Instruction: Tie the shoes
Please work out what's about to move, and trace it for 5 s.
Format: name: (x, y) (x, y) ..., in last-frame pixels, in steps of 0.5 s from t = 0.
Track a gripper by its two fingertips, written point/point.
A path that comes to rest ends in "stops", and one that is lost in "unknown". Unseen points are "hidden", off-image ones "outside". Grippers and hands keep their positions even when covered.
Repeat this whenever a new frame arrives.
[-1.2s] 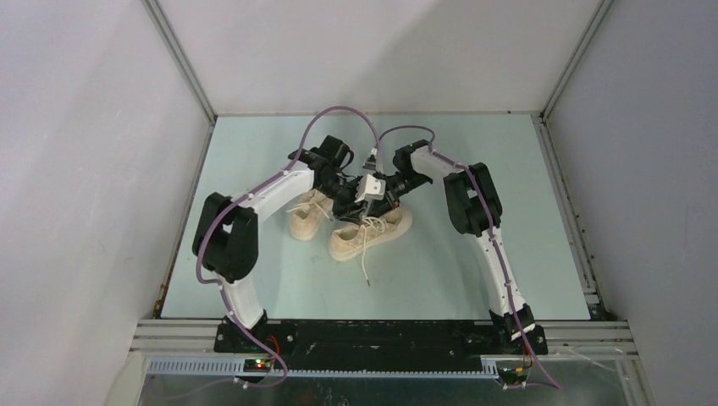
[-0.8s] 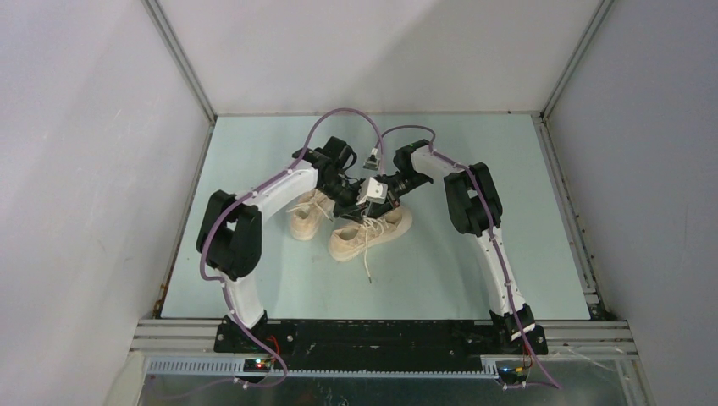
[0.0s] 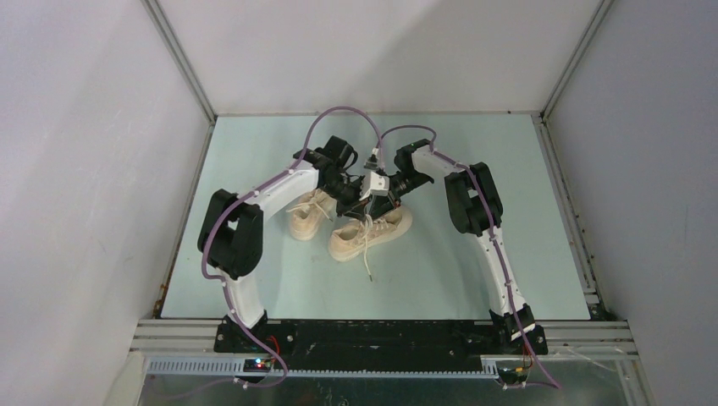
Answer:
robot's left gripper: (366, 220)/(366, 220) (365, 222)/(365, 222) (364, 222)/(364, 223) (363, 223)/(363, 223) (364, 220)/(364, 220) (366, 218)/(366, 218) (366, 219)/(366, 219) (365, 218)/(365, 218) (365, 205)/(367, 216) (375, 208)/(376, 224) (375, 216)/(375, 216)

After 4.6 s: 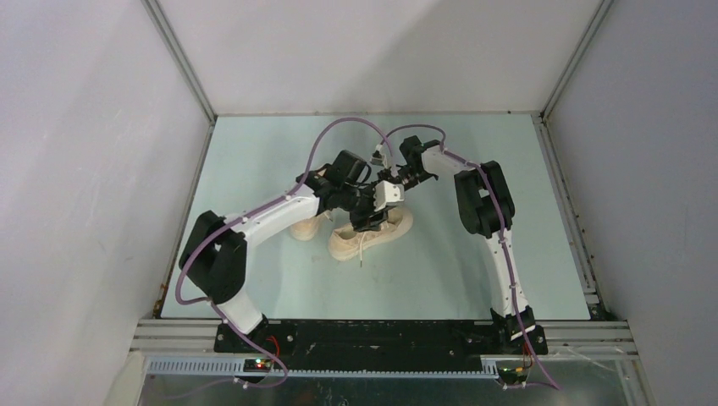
beige sneaker: (370, 233) (370, 233) (370, 233) (370, 233) (375, 234) (383, 236) (387, 237) stops
cream shoelace: (370, 227) (370, 227) (368, 227) (366, 228) (373, 229) (386, 229) (394, 229) stops
robot's left gripper: (378, 211)/(380, 228) (370, 217)/(370, 217) (342, 227)/(342, 227) (335, 222)/(335, 222) (341, 227)/(341, 227) (371, 235)/(371, 235) (362, 232)/(362, 232) (369, 236)/(369, 236) (365, 234)/(365, 234) (353, 230)/(353, 230) (350, 228)/(350, 228)
robot's right gripper: (372, 215)/(372, 215) (376, 212)/(376, 212) (384, 214)/(384, 214) (393, 227)/(393, 227) (388, 233)/(388, 233) (400, 219)/(400, 219) (412, 233)/(412, 233) (405, 233)/(409, 235) (406, 235)/(406, 235) (416, 244)/(416, 244) (421, 242)/(421, 242)

